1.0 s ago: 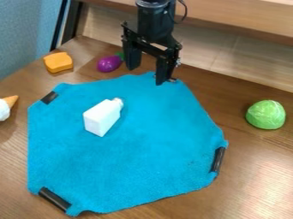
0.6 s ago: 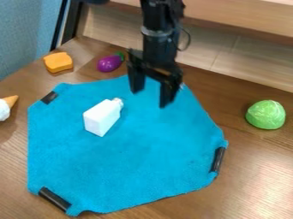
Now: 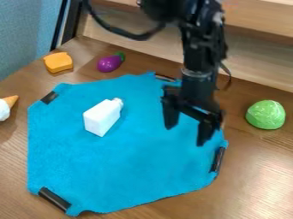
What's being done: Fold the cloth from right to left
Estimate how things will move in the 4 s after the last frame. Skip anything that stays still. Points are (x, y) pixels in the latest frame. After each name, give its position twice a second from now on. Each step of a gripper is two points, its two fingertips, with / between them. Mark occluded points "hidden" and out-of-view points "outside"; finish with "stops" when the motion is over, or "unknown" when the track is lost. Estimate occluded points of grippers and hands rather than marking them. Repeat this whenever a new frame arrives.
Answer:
blue cloth with black clips: (122, 143) (123, 143) (126, 144) (127, 143) (128, 142) (123, 137) (118, 124) (111, 123) (106, 135)
white bottle: (103, 117) (103, 117) (106, 117) (117, 120) (128, 122) (133, 123) hidden hidden hidden
black robot gripper: (170, 128)/(201, 145) (189, 147)/(222, 164) (199, 151)/(234, 169) (197, 134)/(221, 145) (195, 117)/(207, 121) (160, 97)/(166, 98) (120, 80)/(126, 81) (100, 82)/(109, 83) (87, 97)/(105, 100)

